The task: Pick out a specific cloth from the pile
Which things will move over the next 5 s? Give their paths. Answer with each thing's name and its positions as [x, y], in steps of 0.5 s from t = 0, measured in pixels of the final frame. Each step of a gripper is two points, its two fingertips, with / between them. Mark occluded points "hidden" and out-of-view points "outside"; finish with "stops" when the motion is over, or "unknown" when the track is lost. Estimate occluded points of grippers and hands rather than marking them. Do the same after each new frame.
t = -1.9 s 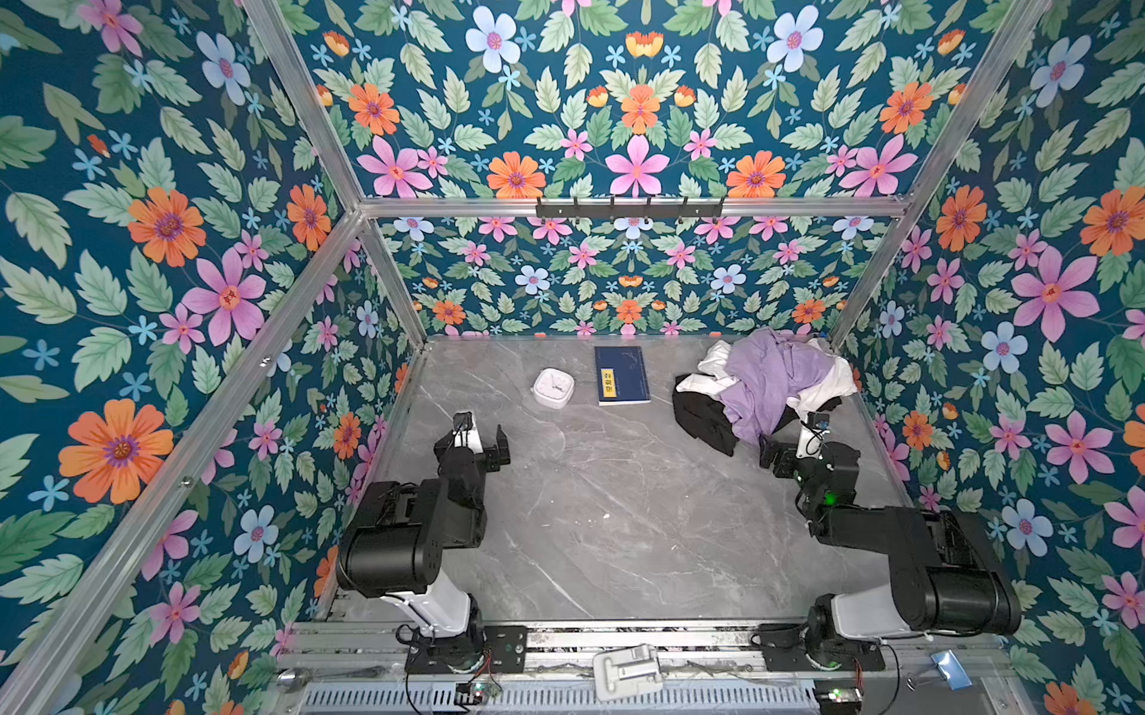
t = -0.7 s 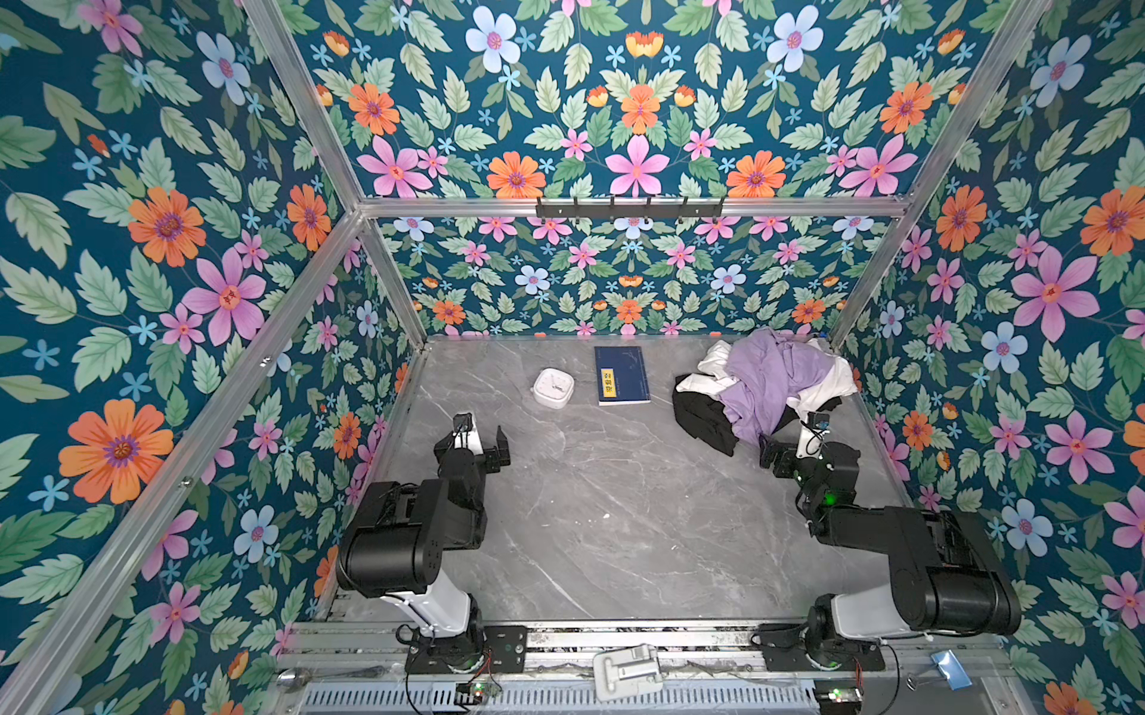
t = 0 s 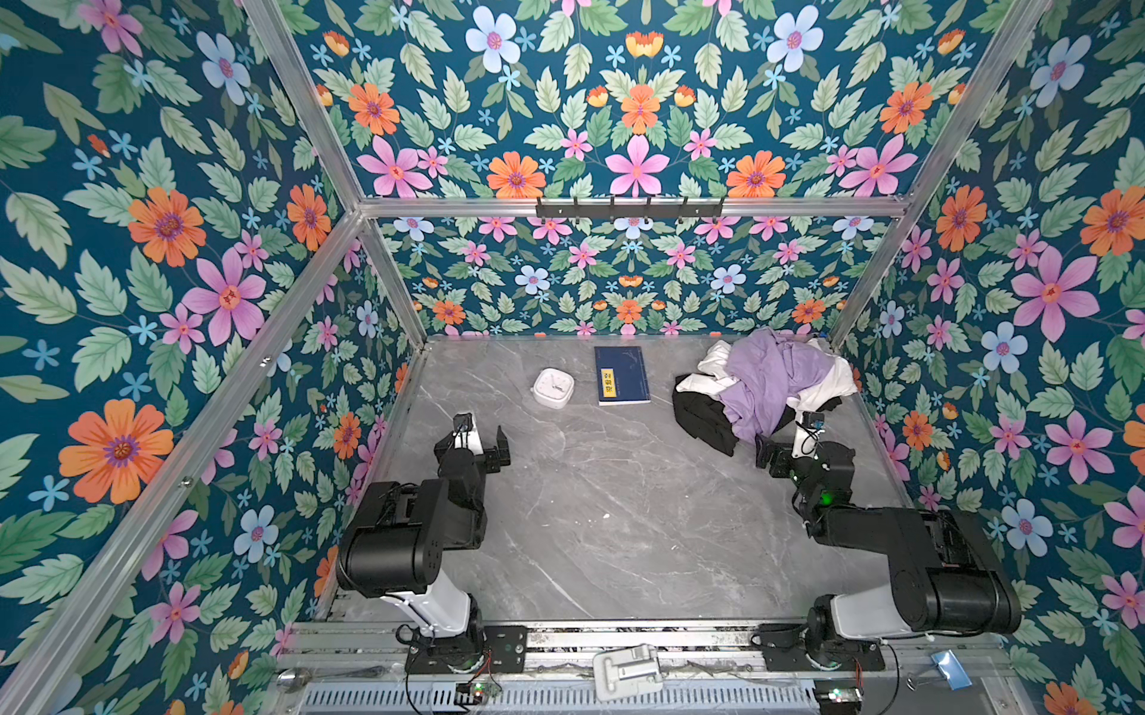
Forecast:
left gripper: [447, 433]/[499, 425] [438, 411]/[488, 397] [529, 394]/[560, 393] [613, 392]/[632, 400] [679, 394]/[688, 410] [687, 398]/[693, 413] [692, 402]/[696, 414] [692, 405]/[695, 412] [692, 399]/[694, 404] [695, 385]/[696, 391] [700, 370]/[702, 375]
right gripper: [757, 433]/[807, 436] [764, 415]/[807, 416] [757, 420]/[782, 407] [743, 424]/[754, 404] [734, 426]/[737, 405] [735, 431]/[738, 411] [735, 434]/[739, 415] [735, 432]/[739, 413] [734, 429]/[737, 409] [733, 424]/[736, 404] [736, 416]/[739, 397]

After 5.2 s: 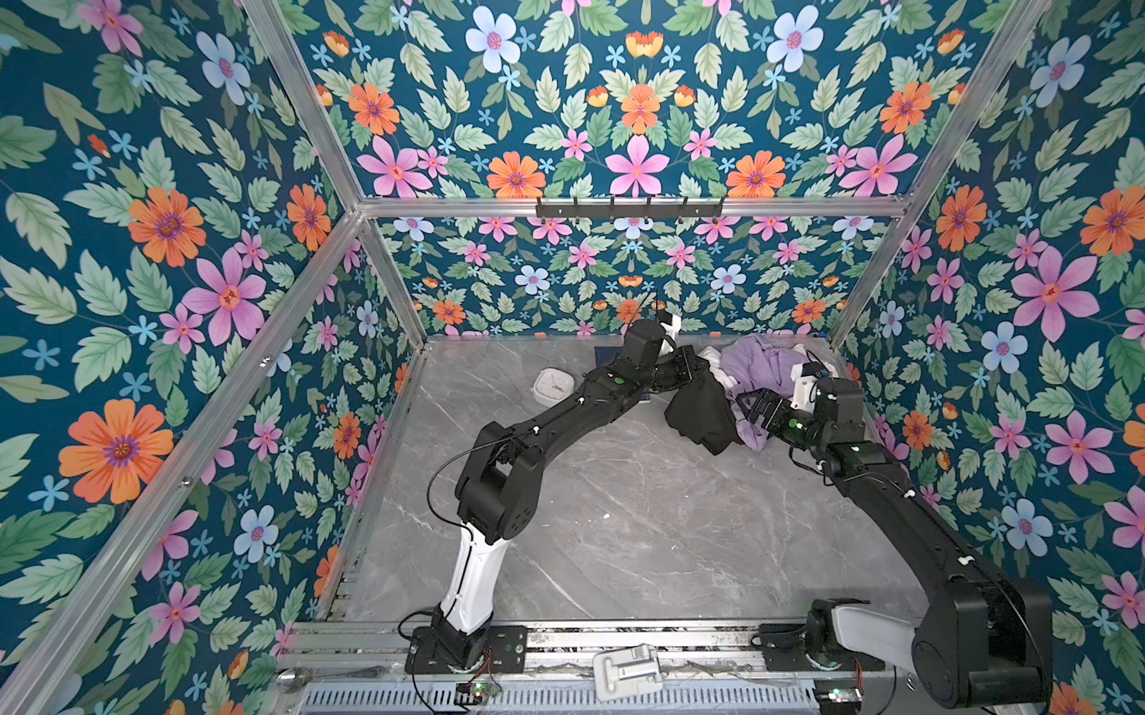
black cloth: [703, 408] [704, 403] [706, 401] [706, 399] [705, 400] [709, 402] [714, 401] [724, 399] [734, 400] stops
left gripper: [703, 363]/[705, 368] [713, 350]/[715, 355] [721, 342]/[722, 348] [723, 342]/[725, 347] [725, 345]/[726, 350] [723, 353]/[724, 359] [726, 355]/[728, 360] [737, 347]/[739, 353] [747, 338]/[749, 344] [753, 333]/[755, 339] [759, 327]/[760, 332]
right gripper: [737, 413]/[741, 393] [728, 409]/[731, 389] [714, 414]/[718, 393] [707, 421]/[710, 404] [712, 419]/[713, 411] [727, 414]/[729, 408] [741, 403]/[743, 398] [753, 386]/[755, 381] [767, 369]/[769, 364] [777, 360]/[779, 354] [786, 351]/[788, 345]

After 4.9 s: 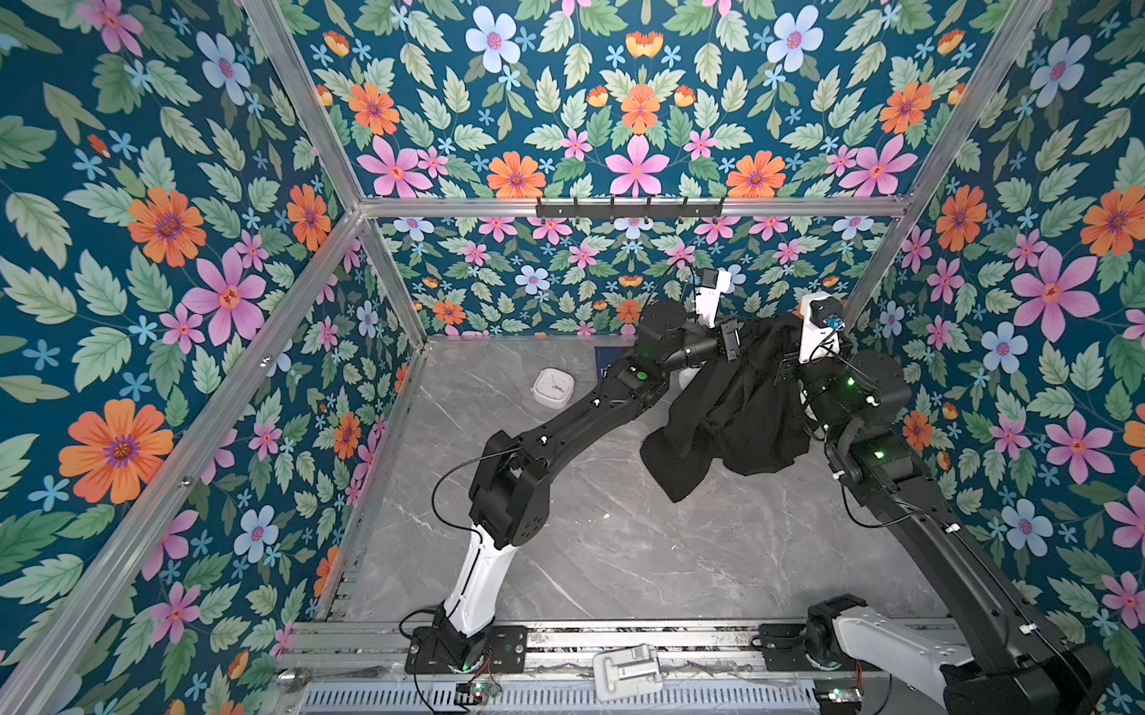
black cloth: [735, 404] [735, 407] [739, 406] [737, 402] [728, 409] [705, 420] [696, 424] [683, 427] [646, 436] [613, 460] [597, 481]
white cloth: [757, 393] [753, 402] [751, 409] [750, 425] stops
left gripper: [757, 331]/[759, 336] [763, 317]/[765, 323] [766, 311]/[767, 316] [762, 304]/[764, 309] [755, 320]/[757, 327] [755, 357]/[757, 365] [732, 343]/[733, 350] [703, 340]/[705, 347] [649, 352]/[653, 357] [607, 396]/[612, 400] [584, 423]/[589, 427]
right gripper: [784, 356]/[785, 350] [792, 337]/[794, 332] [800, 327]/[801, 322] [801, 324]/[803, 318] [789, 324]/[791, 318] [759, 331]/[760, 325] [739, 338]/[741, 332] [721, 357]/[728, 340] [694, 388]/[717, 356] [694, 457]/[716, 436] [670, 494]/[684, 479]

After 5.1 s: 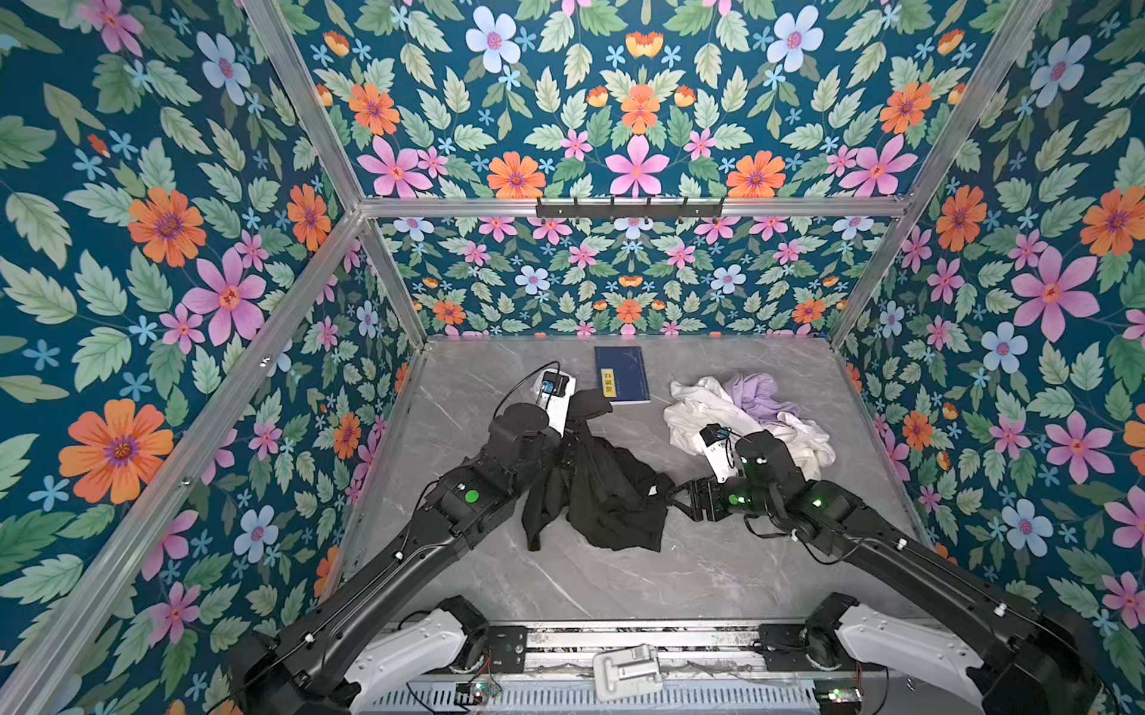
black cloth: [594, 486] [592, 490] [592, 492] [594, 491] [605, 493] [613, 500] [620, 497] [616, 496] [612, 497] stops
left gripper: [580, 429]/[585, 433] [583, 431]/[588, 434] [587, 434]/[592, 437] [587, 439]/[592, 444] [589, 457]/[594, 463] [598, 480]/[601, 489] [611, 481]/[613, 497] stops
right gripper: [662, 500]/[673, 486] [637, 497]/[643, 481] [616, 492]/[619, 479] [618, 481]/[620, 476] [630, 477]/[632, 472] [633, 476]/[635, 470] [637, 470]/[639, 465] [631, 467]/[632, 461] [622, 473]/[624, 465] [613, 482]/[616, 471] [610, 496]/[614, 479]

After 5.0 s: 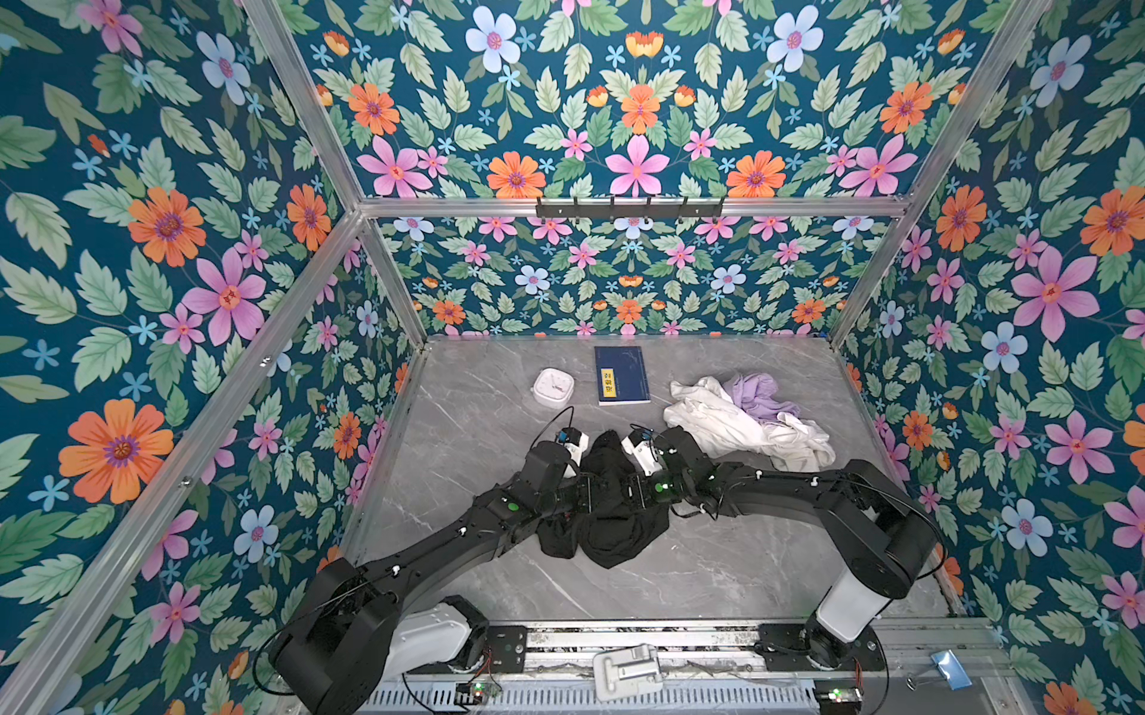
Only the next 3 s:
left gripper: [605, 477]/[608, 500] [601, 492]/[605, 517] [593, 471]/[603, 495] [560, 455]/[583, 472] [459, 463]/[508, 456] [446, 454]/[495, 445] [442, 437]/[494, 428]
right gripper: [610, 497]/[614, 479] [633, 495]/[637, 474] [682, 475]/[696, 460] [730, 461]/[758, 453] [761, 471]/[808, 466] [775, 451]/[825, 454] [769, 447]/[820, 449]

